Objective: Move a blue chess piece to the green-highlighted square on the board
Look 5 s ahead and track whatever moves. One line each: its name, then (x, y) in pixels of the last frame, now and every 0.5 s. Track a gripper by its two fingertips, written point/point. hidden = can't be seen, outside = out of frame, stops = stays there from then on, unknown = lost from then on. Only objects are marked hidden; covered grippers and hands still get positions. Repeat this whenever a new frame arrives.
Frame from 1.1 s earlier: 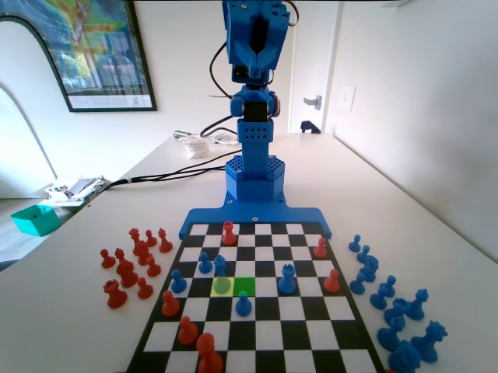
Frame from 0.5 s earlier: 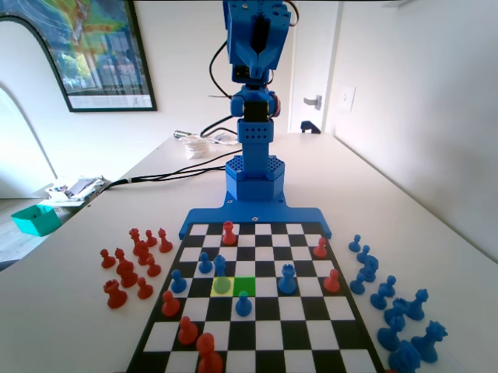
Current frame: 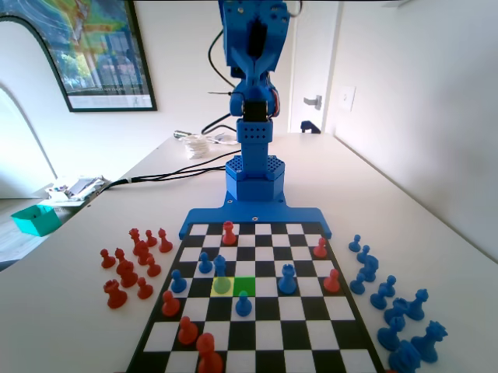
blue chess king: (221, 276) (221, 276) (221, 276) (221, 276) (221, 276) (221, 276) (221, 276) (222, 275) (232, 273) (244, 272) (245, 275)
gripper: (260, 111)/(260, 111) (253, 156)/(253, 156) (243, 226)/(239, 226) (241, 256)/(220, 255) (224, 271)/(203, 269) (223, 288)/(203, 286) (226, 293)/(209, 292) (230, 293)/(225, 293) (243, 279)/(238, 278) (255, 289)/(250, 289) (255, 288)/(245, 287)

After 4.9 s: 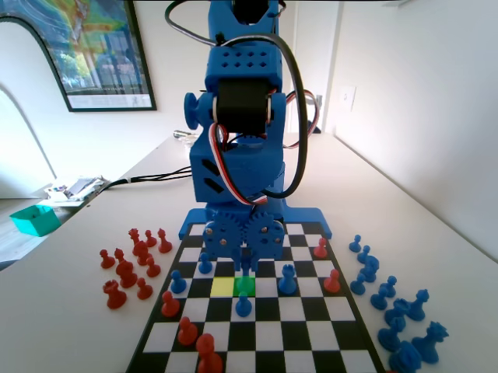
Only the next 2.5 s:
gripper: (255, 287)/(249, 287) (255, 283)/(226, 282) (259, 223)/(249, 223) (267, 125)/(267, 125) (266, 104)/(266, 104) (263, 95)/(263, 95)

